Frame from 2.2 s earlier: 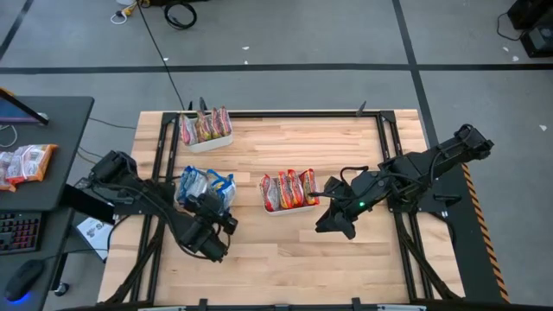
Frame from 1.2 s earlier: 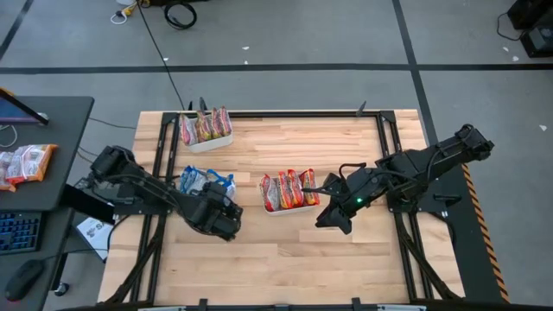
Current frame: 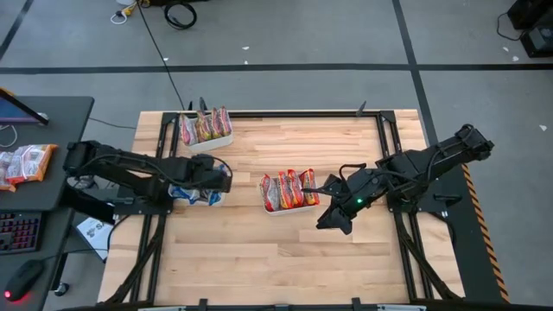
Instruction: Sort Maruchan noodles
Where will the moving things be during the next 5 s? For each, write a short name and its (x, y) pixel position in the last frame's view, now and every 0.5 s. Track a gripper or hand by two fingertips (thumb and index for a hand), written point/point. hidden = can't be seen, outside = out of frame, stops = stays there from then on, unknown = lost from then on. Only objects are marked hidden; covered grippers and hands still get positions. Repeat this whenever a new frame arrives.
white tray of blue noodle packets: (197, 185) (196, 185) (198, 186) (202, 180) (209, 179) (217, 178) (220, 179) (219, 181) (212, 164) (207, 169) (208, 178)
robot's left gripper: (206, 179)/(222, 182) (210, 178)/(212, 178) (204, 184)/(205, 184) (214, 174)/(218, 175) (194, 175)/(205, 179) (224, 180)/(230, 181) (234, 177)/(240, 179) (224, 200)/(231, 202) (216, 173)/(223, 175) (215, 185)/(221, 186) (211, 192)/(218, 194)
robot's right gripper: (317, 228)/(318, 223) (314, 223)/(316, 219) (312, 222)/(313, 217) (310, 220)/(311, 216) (309, 221)/(310, 216) (309, 221)/(310, 216) (309, 221)/(311, 217) (308, 221)/(310, 217) (308, 220)/(309, 217) (313, 231)/(314, 227) (317, 237)/(317, 232)

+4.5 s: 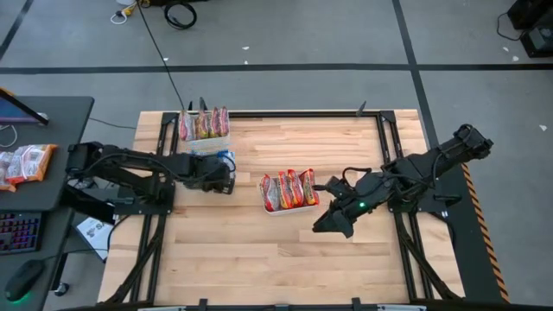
white tray of blue noodle packets: (207, 169) (208, 178) (208, 179) (204, 181) (198, 187) (197, 187) (197, 188) (198, 192) (206, 199) stops
robot's left gripper: (215, 185)/(221, 186) (211, 192)/(218, 194) (208, 193)/(215, 194) (200, 196)/(207, 196) (200, 201)/(208, 202) (202, 175)/(210, 175) (199, 181)/(206, 182) (199, 191)/(207, 192) (213, 190)/(221, 192) (215, 191)/(216, 192) (210, 186)/(210, 186)
robot's right gripper: (313, 231)/(314, 227) (317, 237)/(317, 232) (316, 236)/(317, 231) (315, 235)/(317, 230) (315, 235)/(317, 230) (316, 236)/(317, 232) (316, 236)/(317, 231) (316, 236)/(317, 231) (309, 225)/(310, 220) (307, 220)/(308, 215) (304, 217)/(303, 210)

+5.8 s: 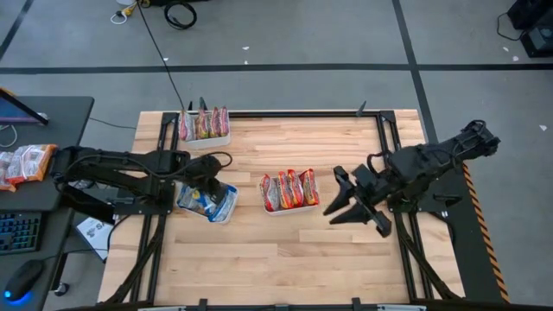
robot's left gripper: (222, 190)/(222, 190) (220, 188)/(220, 188) (201, 183)/(201, 183) (204, 189)/(208, 194) (203, 176)/(211, 185) (195, 158)/(196, 167) (182, 160)/(181, 168) (197, 168)/(193, 179) (205, 180)/(201, 191) (211, 192)/(206, 202) (218, 176)/(218, 184)
robot's right gripper: (327, 221)/(321, 213) (351, 213)/(346, 205) (335, 218)/(331, 209) (324, 201)/(322, 193) (318, 172)/(318, 170) (318, 163)/(318, 163) (318, 179)/(317, 178) (338, 170)/(337, 169) (348, 152)/(347, 150) (341, 159)/(341, 158) (335, 156)/(335, 155)

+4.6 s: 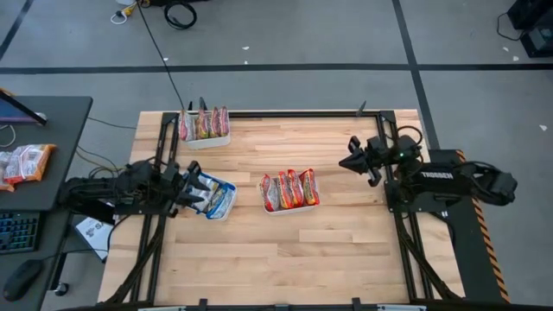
robot's left gripper: (211, 191)/(206, 200) (218, 175)/(217, 183) stops
robot's right gripper: (339, 162)/(339, 161) (341, 159)/(341, 158) (353, 149)/(352, 147) (346, 160)/(345, 159) (342, 188)/(341, 186) (352, 188)/(352, 186) (343, 165)/(343, 164) (343, 160)/(344, 158) stops

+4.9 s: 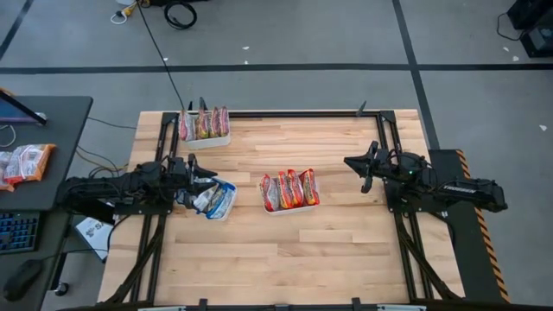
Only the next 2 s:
black computer mouse: (22, 280) (22, 280) (22, 280) (23, 282) (16, 289)
human hand: outside outside (2, 277)/(26, 266) (3, 284)/(22, 268) (0, 289)/(10, 276)

